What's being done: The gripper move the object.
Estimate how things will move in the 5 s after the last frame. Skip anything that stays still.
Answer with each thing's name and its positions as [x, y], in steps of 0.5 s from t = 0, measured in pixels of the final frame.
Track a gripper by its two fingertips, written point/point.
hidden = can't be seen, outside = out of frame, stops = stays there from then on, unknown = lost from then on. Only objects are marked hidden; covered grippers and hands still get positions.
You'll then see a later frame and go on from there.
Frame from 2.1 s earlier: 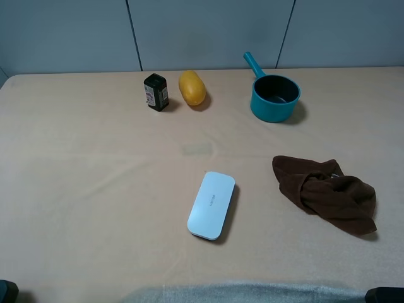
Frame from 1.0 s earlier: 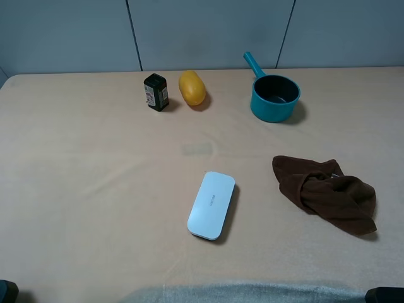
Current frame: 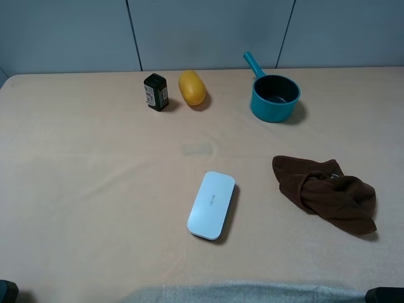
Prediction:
black robot gripper: outside outside outside [350, 55]/[403, 50] [329, 58]/[378, 54] [307, 64]/[352, 61] [291, 78]/[332, 77] [282, 87]/[321, 87] [279, 93]/[316, 93] [277, 98]/[313, 98] [280, 101]/[308, 102]

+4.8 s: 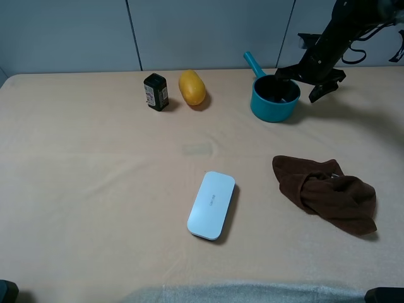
teal saucepan: [273, 95] [273, 96] [273, 97] [274, 97] [277, 88] [284, 70] [293, 55] [287, 41] [259, 30] [213, 38] [166, 56]
black robot gripper: [276, 100]/[312, 101] [283, 102]/[303, 102] [289, 104]/[295, 104] [291, 104]/[295, 104] [294, 94]/[299, 95] [302, 76]/[307, 76] [313, 61]/[318, 61] [308, 47]/[314, 47] [281, 39]/[288, 38] [238, 46]/[245, 44] [194, 62]/[201, 58]

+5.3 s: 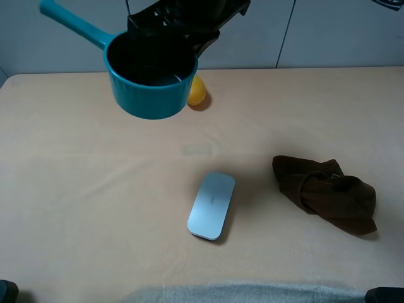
teal saucepan: [141, 68] [132, 101] [123, 134] [131, 153] [138, 162] [147, 168] [148, 168] [151, 172] stops
black robot gripper: [170, 73]/[177, 68] [160, 101]/[166, 96] [149, 129]/[155, 123] [153, 147]/[158, 141] [158, 157]/[162, 151] [165, 163]/[170, 157] [165, 163]/[171, 155] [158, 171]/[180, 147] [155, 172]/[185, 140] [154, 166]/[188, 131] [157, 151]/[192, 117]

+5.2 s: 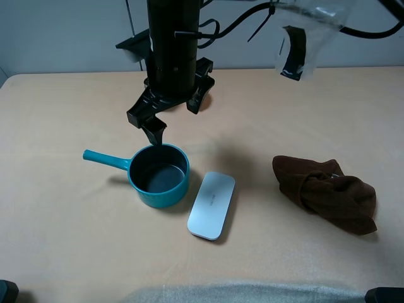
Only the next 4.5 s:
black robot gripper: [158, 146]/[193, 112] [158, 100]/[201, 62] [182, 65]/[235, 26] [248, 65]/[334, 4] [321, 119]/[396, 47] outside outside outside outside outside

